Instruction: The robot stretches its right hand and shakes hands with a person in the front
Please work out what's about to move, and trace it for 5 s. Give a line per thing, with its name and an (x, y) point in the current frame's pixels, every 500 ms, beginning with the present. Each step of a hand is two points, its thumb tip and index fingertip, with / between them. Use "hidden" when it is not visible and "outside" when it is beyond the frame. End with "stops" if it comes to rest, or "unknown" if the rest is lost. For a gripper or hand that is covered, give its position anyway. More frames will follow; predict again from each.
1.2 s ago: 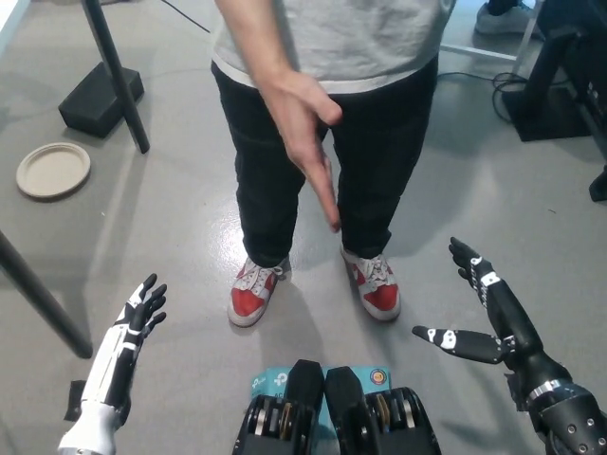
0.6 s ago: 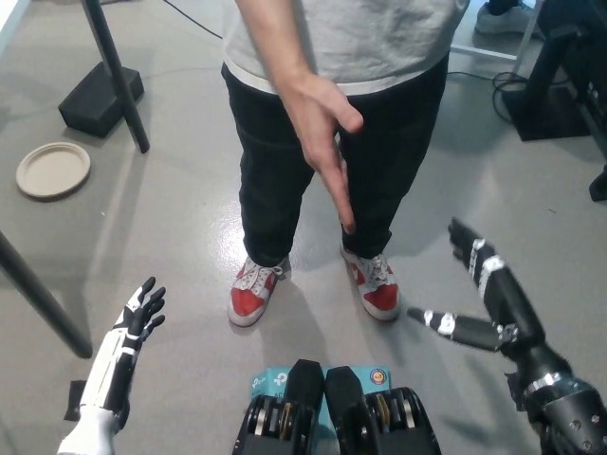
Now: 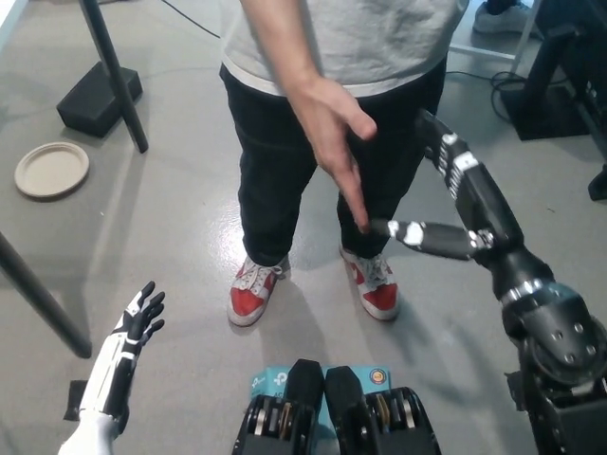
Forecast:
right robot hand: (370, 226)/(422, 111) (329, 212)/(391, 124) (304, 190)/(368, 116) (295, 159)/(340, 100) (313, 107)/(334, 52) (327, 83)/(347, 15) (338, 110)/(351, 43) (331, 135)/(345, 93) (327, 66)/(349, 3) (359, 74)/(398, 4) (337, 105)/(357, 46)
person's hand: (372, 131)/(366, 232) (396, 129)/(388, 210) (428, 142)/(395, 204) (400, 134)/(383, 182) (413, 114)/(401, 147) (440, 98)/(423, 129) (441, 113)/(421, 142) (411, 129)/(406, 166) (437, 73)/(418, 104) (492, 90)/(457, 123) (434, 100)/(418, 145)

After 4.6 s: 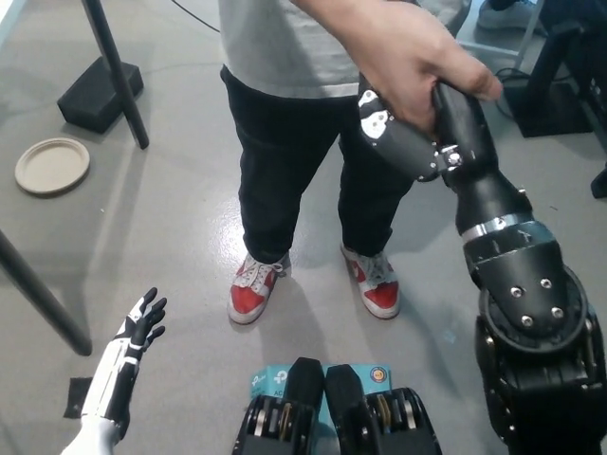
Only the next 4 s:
left robot hand: (142, 319)/(155, 288) (140, 321)/(154, 290) (140, 321)/(153, 290) (139, 322)/(152, 291) (139, 327)/(152, 296) stops
right robot hand: (363, 76)/(402, 3) (331, 113)/(345, 57) (318, 135)/(340, 85) (316, 186)/(358, 81) (381, 249)/(420, 147) (432, 310)/(469, 214) (423, 354)/(461, 271) (419, 349)/(457, 265) (419, 347)/(458, 264)
person's hand: (499, 93)/(464, 127) (418, 102)/(407, 150) (401, 114)/(402, 156) (370, 88)/(361, 180) (301, 92)/(288, 162) (221, 96)/(204, 142) (28, 85)/(17, 108) outside outside

